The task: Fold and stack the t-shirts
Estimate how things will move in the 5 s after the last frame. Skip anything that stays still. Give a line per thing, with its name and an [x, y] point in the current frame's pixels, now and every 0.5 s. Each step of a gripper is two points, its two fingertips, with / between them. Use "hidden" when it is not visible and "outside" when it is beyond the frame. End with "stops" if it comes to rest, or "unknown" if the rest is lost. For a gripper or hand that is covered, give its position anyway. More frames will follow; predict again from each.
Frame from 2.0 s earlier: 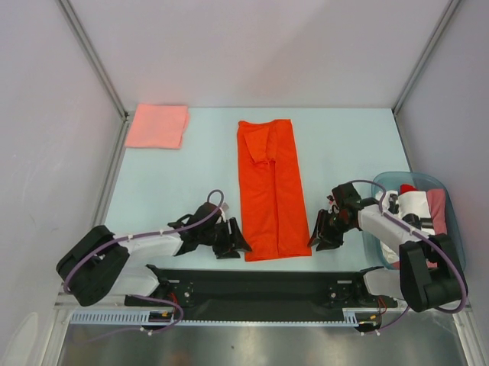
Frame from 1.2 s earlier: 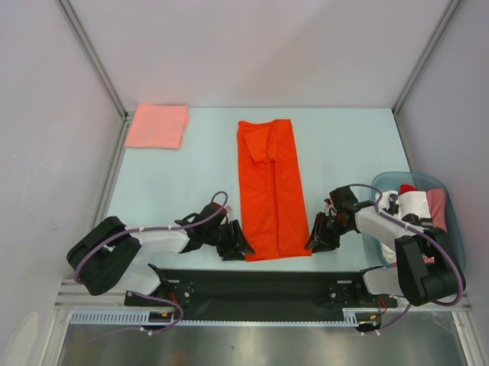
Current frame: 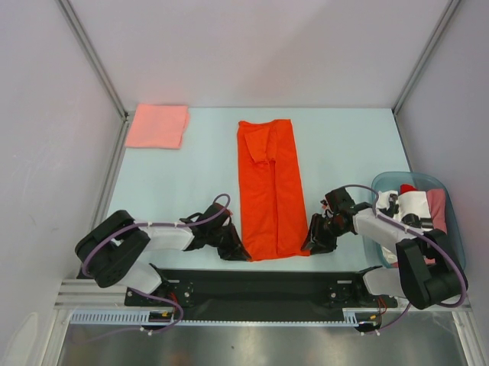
orange t-shirt: [272, 191] [271, 191] [270, 181] [270, 170] [270, 179] [270, 181] [270, 177] [270, 168] [269, 166] stops
robot's left gripper: [249, 259]/[249, 258] [248, 256]/[248, 256] [244, 235]/[244, 235] [251, 195]/[251, 195] [250, 243]/[250, 243] [254, 257]/[254, 257] [256, 210]/[256, 210] [250, 184]/[250, 184] [249, 175]/[249, 175] [247, 174]/[247, 174] [241, 166]/[248, 161]
robot's right gripper: [302, 249]/[310, 252] [307, 252]/[307, 252] [302, 221]/[302, 221] [299, 188]/[299, 188] [307, 215]/[307, 215] [310, 237]/[310, 237] [304, 200]/[304, 200] [297, 172]/[297, 172] [297, 168]/[297, 168] [296, 165]/[296, 165] [294, 154]/[304, 159]

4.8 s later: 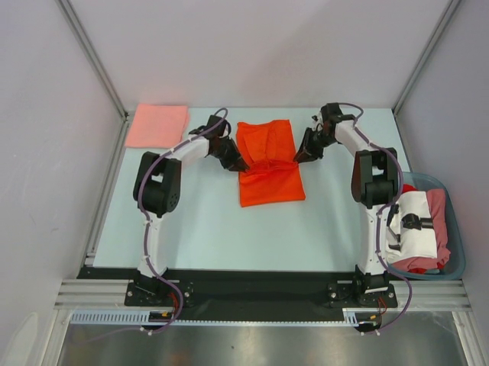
robot's left gripper: [246, 170]/[248, 169] [240, 152]/[244, 150] [269, 177]/[269, 177] [262, 170]/[262, 170] [254, 162]/[254, 162] [245, 153]/[246, 152] [257, 184]/[257, 184] [253, 199]/[253, 199] [252, 200]/[252, 200] [241, 200]/[243, 200] [230, 190]/[234, 190]
robot's right gripper: [295, 161]/[297, 162] [299, 159]/[306, 162] [277, 164]/[277, 164] [276, 162]/[276, 162] [282, 157]/[282, 157] [298, 154]/[298, 154] [267, 176]/[267, 176] [270, 200]/[270, 200] [292, 198]/[292, 198] [312, 193]/[312, 193] [300, 161]/[322, 164]

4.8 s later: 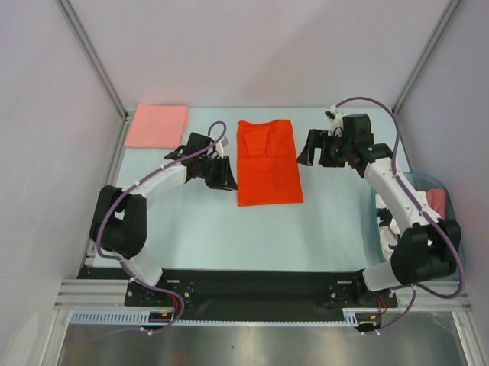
orange t-shirt: [268, 163] [268, 163] [268, 163] [268, 163] [268, 163] [268, 163] [268, 163] [267, 165] [267, 178] [270, 203] [271, 198]
robot's left gripper: [232, 188]/[237, 188] [229, 199]/[232, 199] [234, 207]/[240, 202] [236, 210]/[241, 204] [238, 208]/[242, 202] [238, 204]/[238, 204] [239, 204]/[239, 204] [238, 204]/[238, 204] [232, 217]/[232, 217] [233, 247]/[233, 247] [238, 225]/[238, 225]
robot's right gripper: [299, 161]/[319, 162] [306, 181]/[316, 187] [302, 191]/[310, 199] [300, 193]/[307, 201] [300, 197]/[307, 204] [297, 196]/[305, 204] [296, 195]/[302, 203] [300, 200]/[300, 200] [298, 220]/[298, 220] [304, 251]/[304, 251] [303, 235]/[303, 235]

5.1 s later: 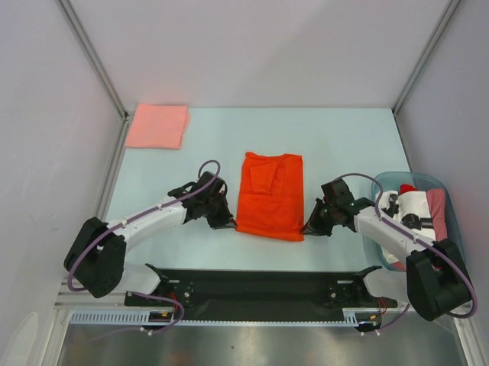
orange t-shirt: [271, 197] [268, 207] [270, 210] [270, 211] [270, 211] [270, 211] [270, 211] [270, 211] [271, 211] [271, 210] [271, 196]
robot's left gripper: [236, 225]/[236, 225] [230, 250]/[230, 250] [233, 255]/[233, 255] [223, 253]/[236, 248] [229, 247]/[243, 243] [233, 256]/[245, 250] [234, 263]/[243, 256] [238, 261]/[245, 255] [242, 258]/[242, 258] [239, 252]/[239, 252] [244, 230]/[244, 230]
robot's right gripper: [302, 232]/[302, 232] [305, 247]/[305, 247] [307, 254]/[307, 254] [301, 250]/[312, 257] [303, 246]/[314, 251] [303, 250]/[313, 256] [302, 253]/[312, 261] [300, 252]/[309, 260] [302, 256]/[303, 256] [305, 256]/[305, 256] [306, 235]/[306, 235]

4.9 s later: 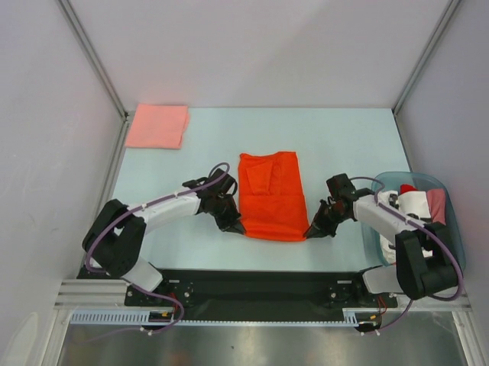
orange t-shirt: [271, 197] [271, 189] [270, 182] [269, 176] [269, 170] [267, 165] stops
robot's left gripper: [244, 231]/[244, 231] [243, 215]/[243, 215] [247, 188]/[247, 188] [241, 168]/[241, 168] [244, 154]/[244, 154] [242, 144]/[243, 143] [233, 136]/[239, 129] [258, 142]/[258, 142] [260, 145]/[260, 145] [246, 144]/[247, 143] [243, 137]/[245, 135]
robot's right gripper: [306, 236]/[306, 236] [303, 215]/[303, 215] [296, 188]/[296, 188] [292, 163]/[292, 163] [291, 158]/[291, 158] [292, 150]/[293, 151] [297, 139]/[306, 148] [276, 149]/[277, 150] [281, 147]/[282, 148] [288, 138]/[289, 140] [294, 127]/[298, 131]

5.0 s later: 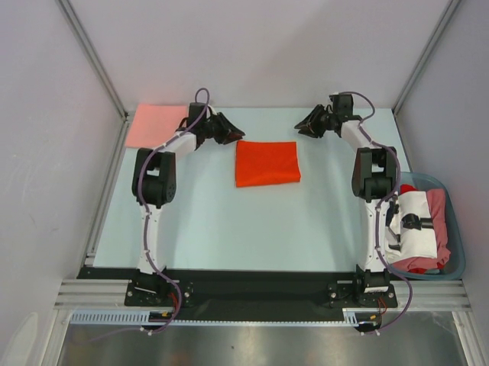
robot's left gripper: [243, 137]/[245, 134] [255, 166]/[256, 165] [251, 171]/[251, 170] [251, 174]/[251, 174] [249, 178]/[250, 177] [257, 154]/[258, 153] [250, 150]/[250, 149] [243, 135]/[245, 131] [207, 118]/[223, 111] [195, 173]/[209, 166] [178, 184]/[188, 173]
robot's right gripper: [295, 128]/[298, 132] [273, 162]/[273, 162] [281, 167]/[281, 167] [267, 179]/[267, 179] [290, 183]/[290, 183] [275, 157]/[275, 157] [277, 146]/[277, 146] [292, 137]/[292, 137] [306, 125]/[317, 130] [255, 183]/[264, 164] [250, 196]/[251, 186]

